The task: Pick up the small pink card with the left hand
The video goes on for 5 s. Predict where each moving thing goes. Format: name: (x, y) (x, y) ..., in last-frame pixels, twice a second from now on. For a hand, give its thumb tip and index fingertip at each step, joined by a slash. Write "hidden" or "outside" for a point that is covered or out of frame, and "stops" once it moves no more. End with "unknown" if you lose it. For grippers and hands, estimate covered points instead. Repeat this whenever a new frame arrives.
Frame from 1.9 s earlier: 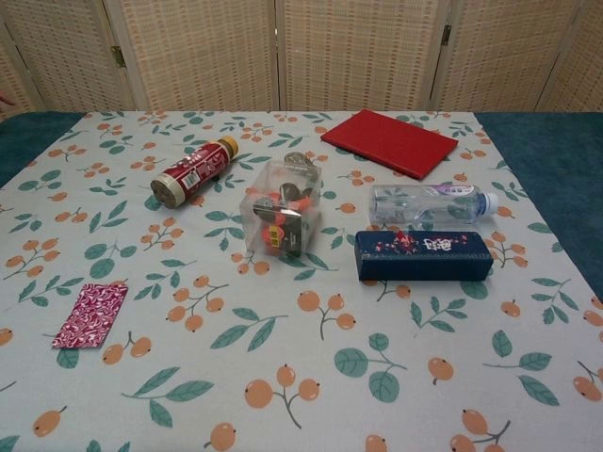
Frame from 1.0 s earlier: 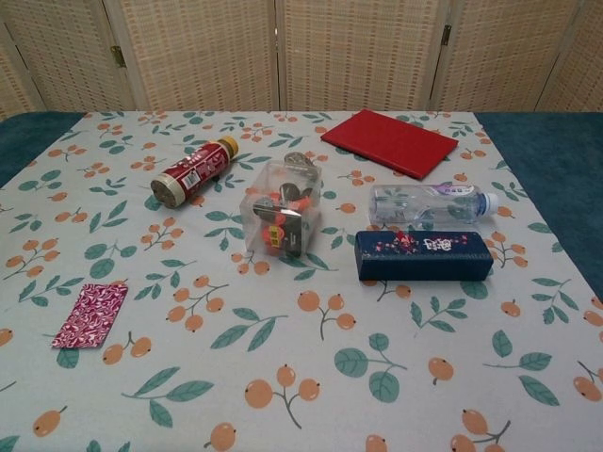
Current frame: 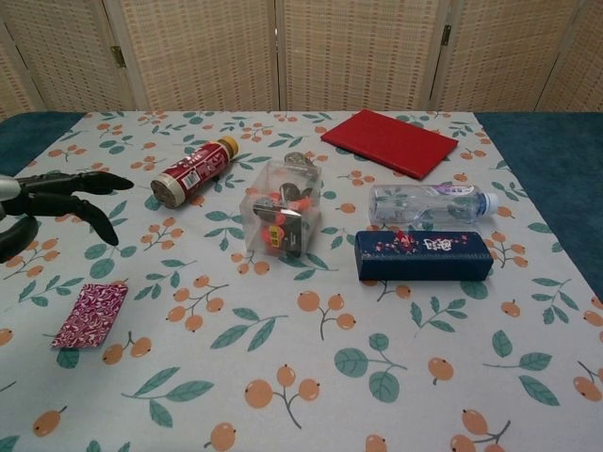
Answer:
pink patterned card: (90, 315) (90, 315) (90, 315) (90, 315) (81, 315) (58, 314) (43, 314) (41, 314) (52, 311) stops
pink patterned card: (90, 315) (90, 315) (90, 315) (90, 315) (76, 315) (39, 315) (10, 316) (7, 317) (5, 303) (2, 294) hidden
left robot hand: (31, 218)/(116, 244) (57, 259)/(124, 280) (73, 287)/(126, 305) (73, 293)/(120, 312) (53, 295)/(99, 312) (12, 293)/(60, 310) (1, 298)/(18, 308) (0, 302)/(22, 313) (0, 315)/(9, 324) (0, 314)/(2, 320) (19, 308)/(52, 316)

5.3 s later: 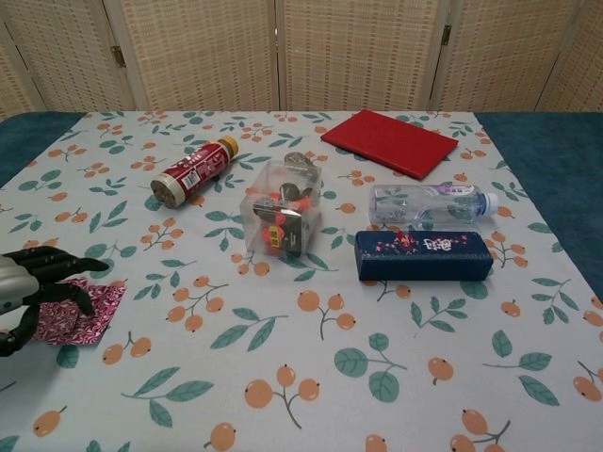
pink patterned card: (87, 315) (83, 315) (71, 320) (66, 323) (71, 322) (74, 322) (74, 322) (74, 322) (73, 323) (70, 324) (35, 290)
pink patterned card: (55, 310) (45, 310) (31, 308) (24, 304) stops
left robot hand: (34, 305)/(90, 315) (22, 307)/(76, 319) (5, 315)/(53, 322) (0, 322)/(38, 325) (0, 331)/(48, 305) (27, 338)/(78, 281) (61, 347)/(106, 278) (61, 354)/(107, 281) (51, 358)/(99, 285) (46, 359)/(94, 291) (0, 322)/(46, 260)

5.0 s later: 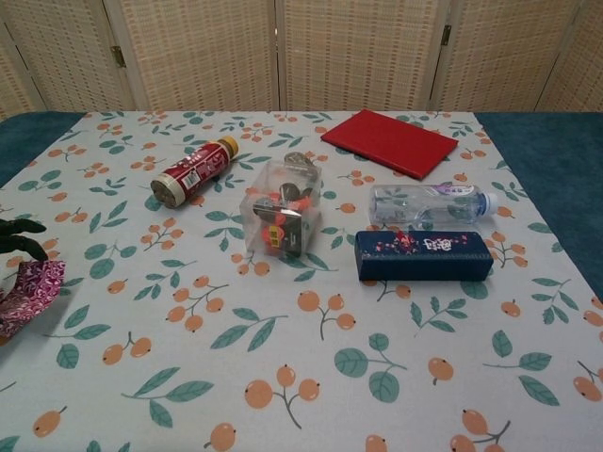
left robot hand: (0, 322)/(46, 260) outside outside outside outside (0, 332)/(38, 253) (0, 341)/(58, 262) (4, 338)/(65, 263) (10, 331)/(67, 263) (8, 328)/(62, 263) (5, 326)/(60, 264)

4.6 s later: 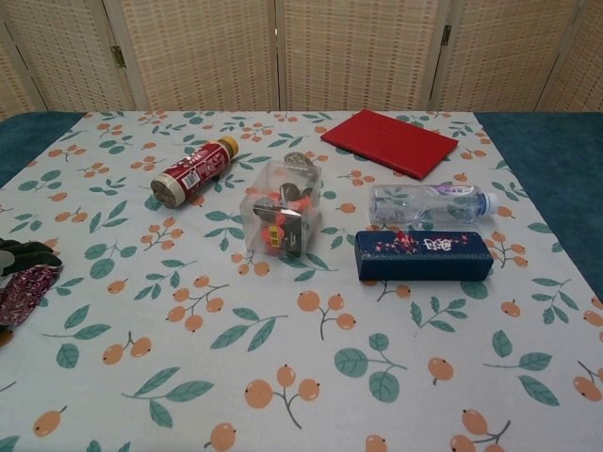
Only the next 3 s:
pink patterned card: (27, 295) (28, 293) (40, 275) (20, 275) hidden hidden hidden
left robot hand: (8, 327)/(61, 264) (4, 326)/(60, 264) (18, 305)/(72, 243) (10, 310)/(39, 255) outside outside outside

